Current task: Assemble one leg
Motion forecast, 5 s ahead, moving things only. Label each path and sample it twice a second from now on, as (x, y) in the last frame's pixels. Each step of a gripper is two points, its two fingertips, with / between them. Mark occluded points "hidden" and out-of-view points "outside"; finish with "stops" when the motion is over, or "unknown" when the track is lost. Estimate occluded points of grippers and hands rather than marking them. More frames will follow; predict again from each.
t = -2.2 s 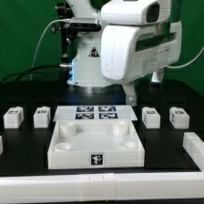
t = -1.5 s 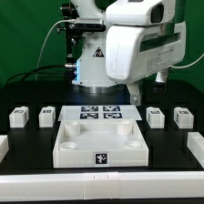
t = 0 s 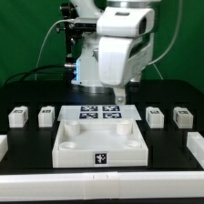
white square tabletop: (100, 143) (100, 143) (100, 143) (100, 143) (100, 143) (100, 144) (98, 145) (100, 147) (126, 153) (149, 157) (156, 158)
gripper: (120, 103)/(130, 92) (112, 104)/(123, 93) (114, 110)/(114, 98) (106, 122)/(105, 108) (106, 134)/(105, 118) (106, 130)/(106, 121) (106, 126)/(106, 125) (108, 128)/(108, 126) (129, 133)/(129, 131) (156, 137)/(155, 135) (155, 137)/(155, 135)

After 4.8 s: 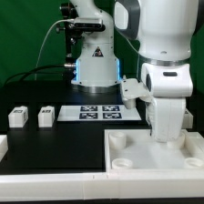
gripper: (155, 137)/(155, 135) (157, 139)/(155, 133) (160, 125)/(158, 111) (155, 106)/(158, 96) (152, 105)/(162, 96) (147, 105)/(174, 100) (164, 106)/(192, 102) (173, 106)/(200, 103) (168, 104)/(195, 103) (173, 105)/(201, 106) (170, 106)/(197, 107)

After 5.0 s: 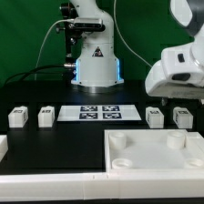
white table leg with markers: (183, 117) (183, 117) (183, 117) (183, 117) (183, 117) (182, 117) (182, 117) (178, 92) (178, 79) (184, 87) (187, 91)
gripper: (170, 106)/(197, 107) (172, 110)/(199, 111) (169, 112)/(196, 113) (170, 115)/(196, 115) (172, 117)/(197, 118) (178, 118)/(189, 118) (177, 116)/(189, 117) (172, 80)/(184, 81) (173, 76)/(185, 78) (174, 86)/(188, 86) (184, 87)/(197, 87)

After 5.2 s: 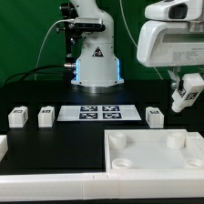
white table leg with markers: (188, 91) (189, 98) (188, 103) (187, 105) (190, 108) (193, 111) (195, 116) (197, 122) (198, 129) (197, 134) (198, 138)
gripper: (181, 89)/(194, 88) (178, 97)/(193, 95) (185, 99)/(200, 98) (179, 101)/(194, 99) (178, 103)/(193, 101) (186, 107)/(202, 104) (186, 112)/(202, 109) (189, 116)/outside (189, 124)/outside (188, 129)/outside (190, 135)/outside

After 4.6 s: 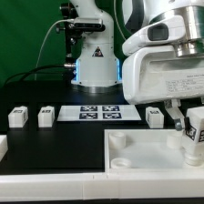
white table leg with markers: (197, 135) (198, 139) (199, 143) (199, 143) (199, 143) (199, 143) (199, 143) (199, 143) (199, 143) (197, 143) (195, 142)
gripper: (188, 130)/(202, 128) (190, 135)/outside (191, 137)/outside (191, 136)/outside (182, 136)/outside (183, 119)/outside (184, 119)/outside (180, 122)/outside (178, 127)/outside (178, 134)/outside (186, 134)/outside

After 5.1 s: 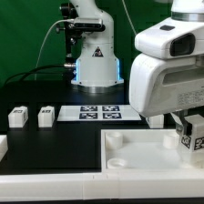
white square tabletop: (152, 158) (154, 157) (157, 158) stops
white table leg with markers: (194, 142) (196, 142) (198, 142) (198, 143) (198, 143) stops
gripper: (188, 134)/outside (188, 132)/outside (190, 130)/outside (193, 128)/outside (192, 127)/outside (184, 129)/outside (184, 134)/outside (186, 140)/outside (194, 137)/outside (194, 136)/outside (192, 134)/outside

